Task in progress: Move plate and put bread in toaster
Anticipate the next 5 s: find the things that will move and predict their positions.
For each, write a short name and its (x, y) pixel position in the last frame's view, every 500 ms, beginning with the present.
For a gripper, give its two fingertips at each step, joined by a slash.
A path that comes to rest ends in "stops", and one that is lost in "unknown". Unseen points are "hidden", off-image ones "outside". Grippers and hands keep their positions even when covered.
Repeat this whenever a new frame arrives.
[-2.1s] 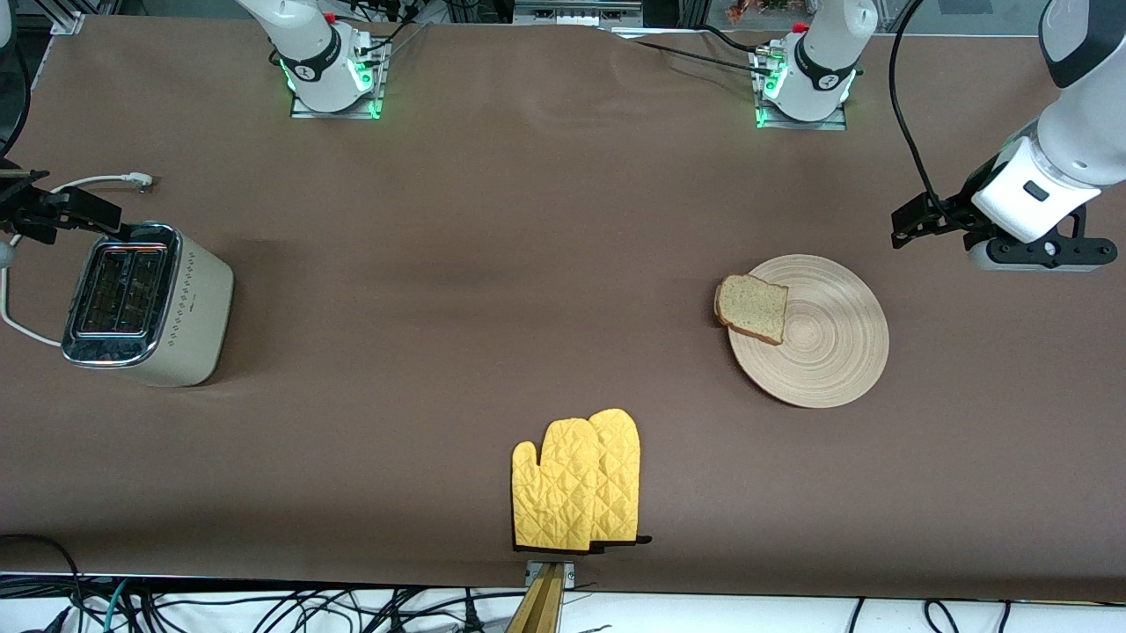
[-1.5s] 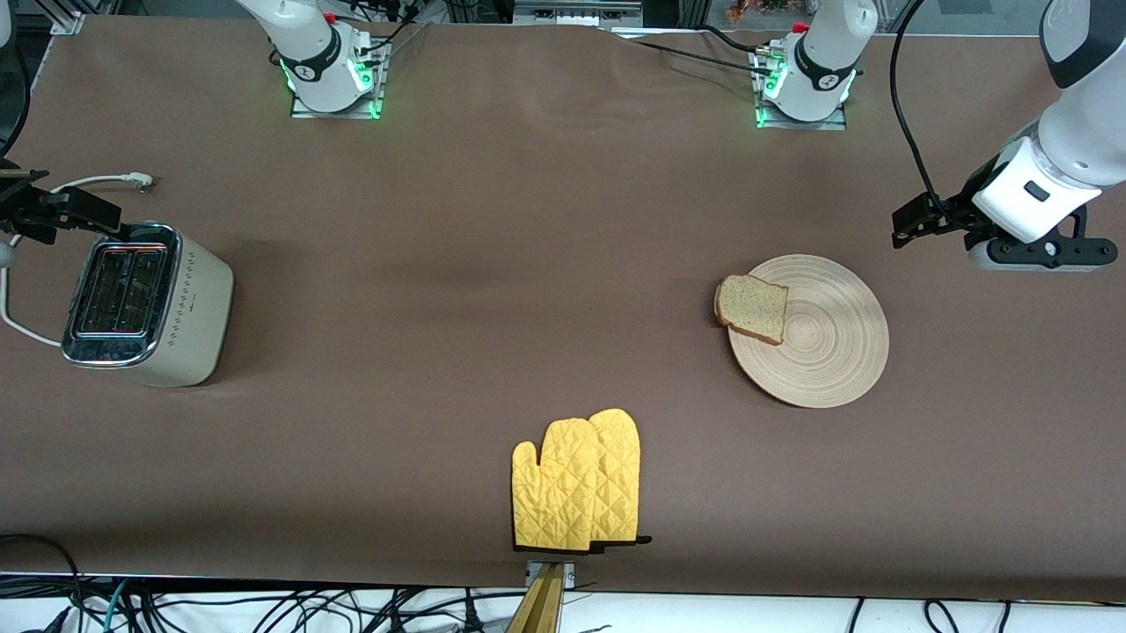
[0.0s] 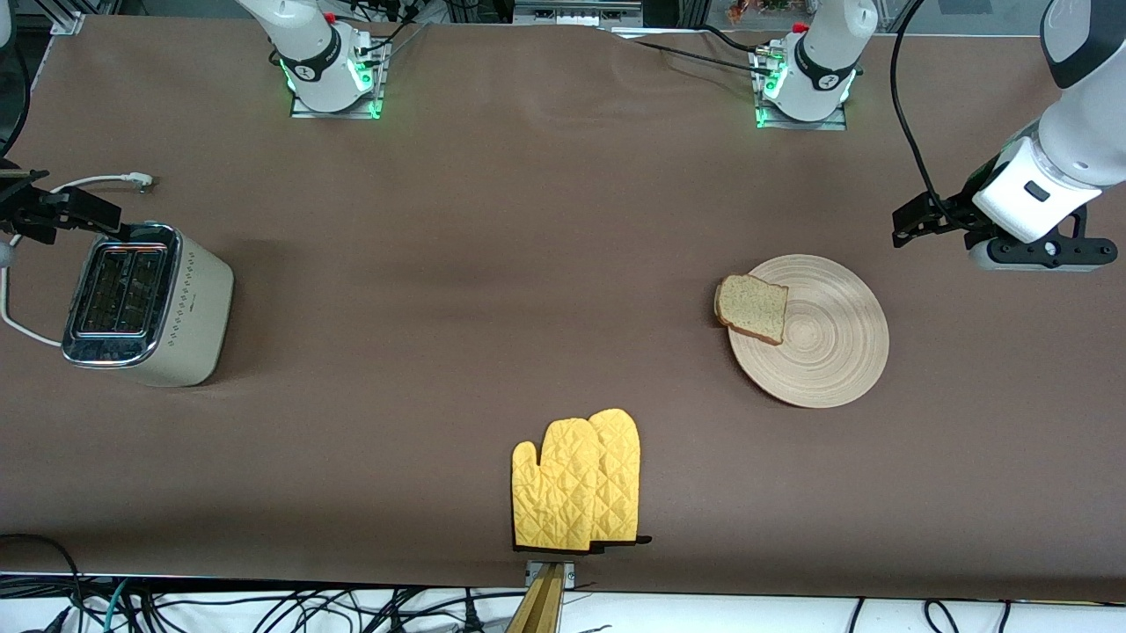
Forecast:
robot's left gripper: (897, 240)/(963, 241) (901, 241)/(967, 242) (907, 243)/(972, 243) (908, 244)/(973, 243) (929, 252)/(991, 251) (960, 272)/(999, 269) (962, 288)/(971, 288) (932, 291)/(927, 306) (923, 296)/(916, 309) (915, 305)/(909, 315) (891, 329)/(892, 335)
robot's right gripper: (57, 238)/(125, 236) (57, 238)/(125, 236) (57, 238)/(125, 236) (57, 238)/(125, 236) (57, 238)/(125, 236) (61, 240)/(128, 239) (62, 241)/(129, 240) (64, 241)/(131, 240) (69, 244)/(135, 243) (76, 248)/(140, 247) (80, 250)/(144, 250)

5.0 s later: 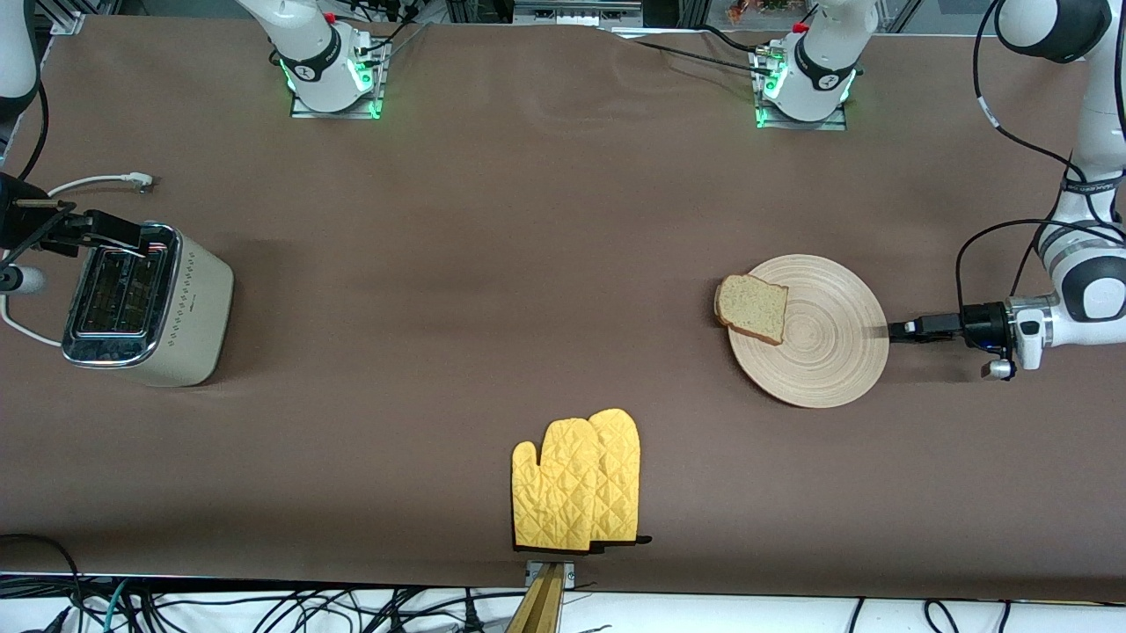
round wooden plate: (808, 331) (808, 331) (807, 329) (805, 325) (788, 314) (748, 306) (692, 309) (637, 312) (609, 309) stops
slice of bread: (751, 308) (751, 308) (751, 303) (750, 295) (737, 278) (700, 265) (643, 271) (587, 278) (556, 279) stops
robot's left gripper: (890, 330)/(891, 336) (884, 325)/(887, 334) (866, 320)/(867, 326) (861, 320)/(861, 321) (850, 312)/(850, 314) (807, 311)/(807, 312) (751, 318)/(751, 319) (699, 309)/(699, 310) (670, 301)/(671, 303) stops

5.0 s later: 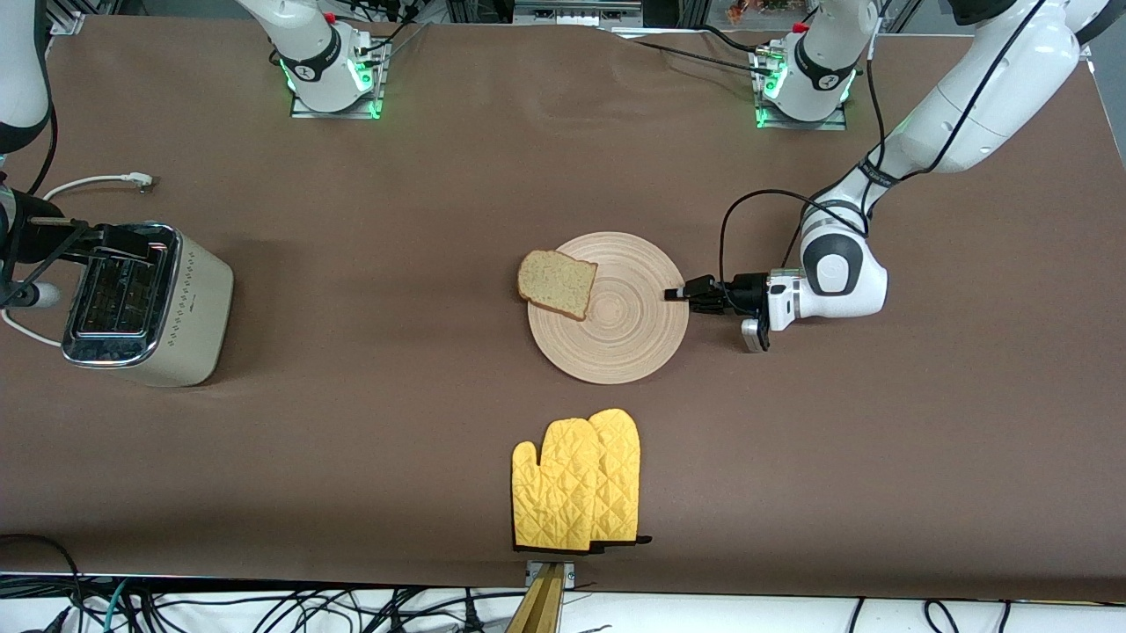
robot's left gripper: (666, 295)/(669, 300) (678, 293)/(689, 311) (715, 285)/(739, 309) (750, 282)/(788, 306) (777, 251)/(834, 267) (874, 222)/(948, 227) (886, 237)/(953, 239) stops
robot's right gripper: (90, 257)/(152, 257) (120, 264)/(180, 262) (204, 272)/(258, 271) (269, 291)/(313, 291) (330, 291)/(368, 296) (391, 286)/(426, 292) (440, 286)/(472, 296) (487, 281)/(519, 291) (501, 280)/(533, 290) (514, 279)/(535, 286) (532, 277)/(537, 279)

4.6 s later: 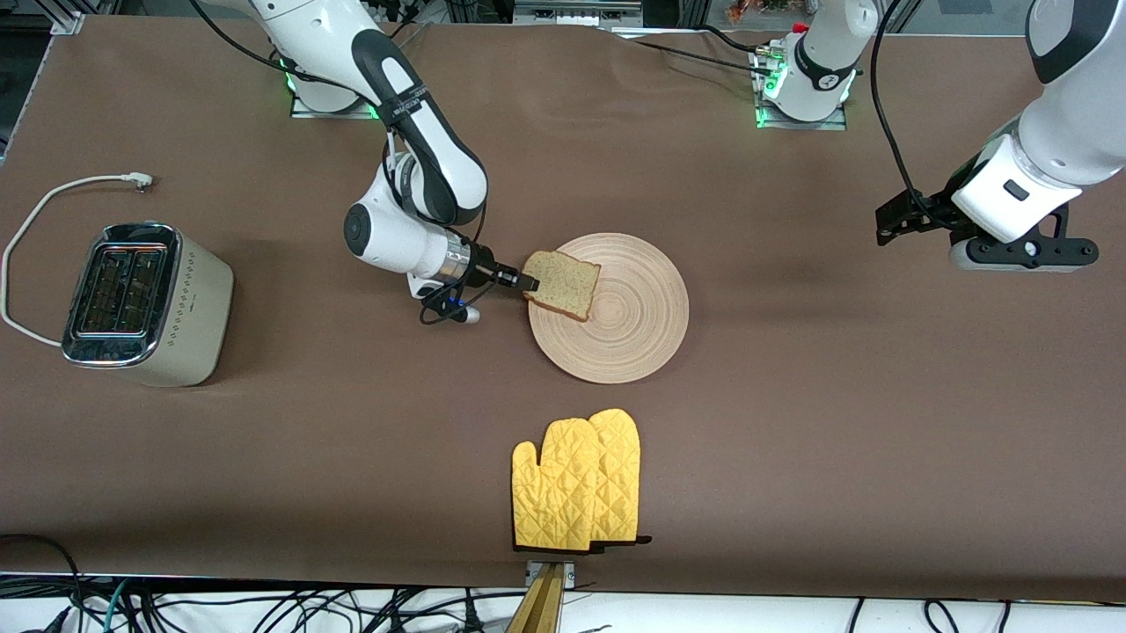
slice of bread: (561, 285) (564, 285) (565, 288) (549, 288) (503, 279) (420, 267) (333, 256) (238, 244) (147, 234) (85, 239) (56, 257)
robot's right gripper: (517, 278)/(536, 285) (533, 277)/(537, 279) (535, 281)/(537, 281) (522, 282)/(525, 283) (480, 277)/(483, 277) (420, 270)/(424, 270) (312, 260)/(317, 261) (202, 243)/(207, 243) (106, 227)/(111, 228) (43, 235)/(49, 236) (8, 254)/(15, 254)

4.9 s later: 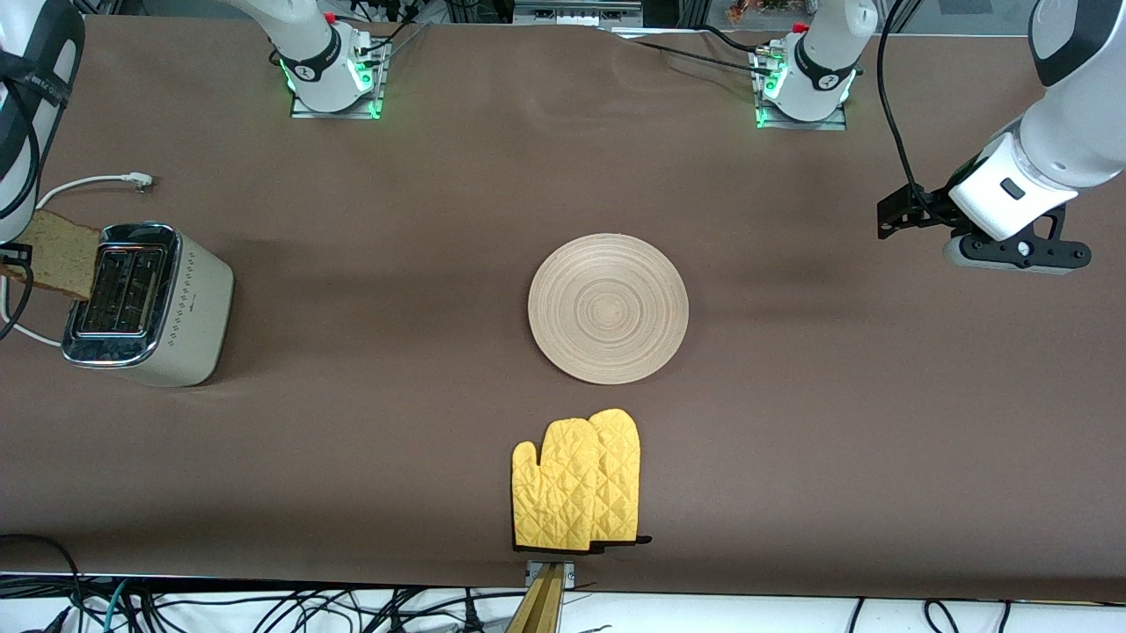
slice of bread: (54, 253) (61, 268) (68, 280) (75, 286) (83, 291) (89, 294) stops
robot's right gripper: (11, 249)/(18, 250) (21, 266)/(28, 266) (20, 275)/(26, 276) (40, 287)/(46, 287) (56, 294)/(61, 295) (72, 302)/(77, 303) (48, 302)/(89, 308) (21, 295)/(86, 303) (50, 293)/(118, 294) (71, 294)/(138, 287) (95, 275)/(161, 270)

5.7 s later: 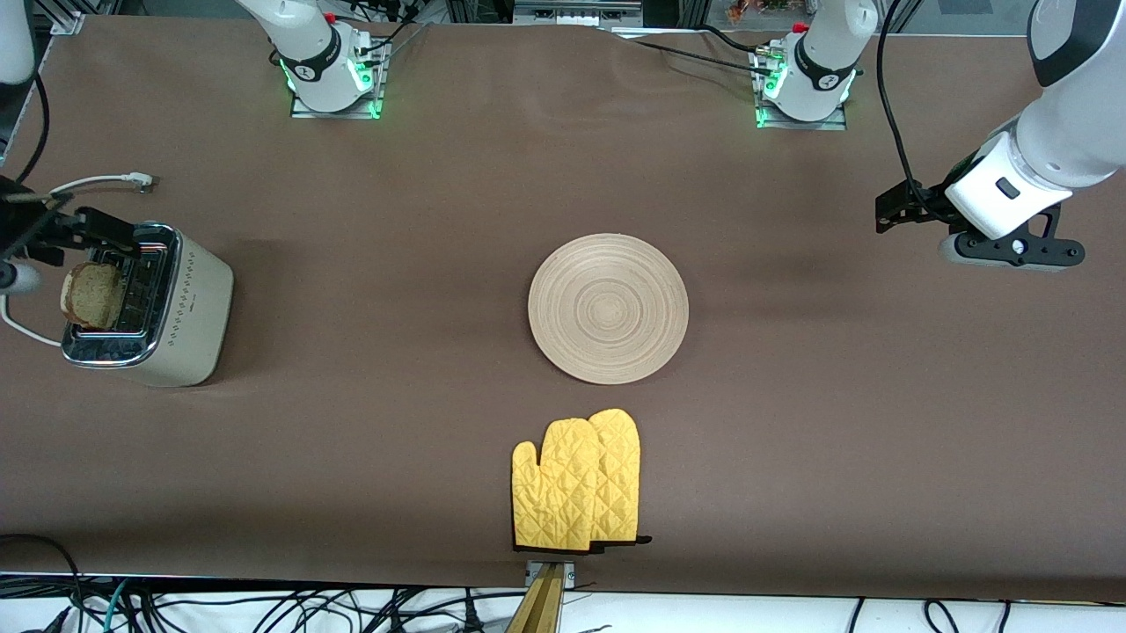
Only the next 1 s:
robot's right gripper: (65, 258)/(135, 253) (52, 219)/(124, 213) (52, 211)/(124, 206)

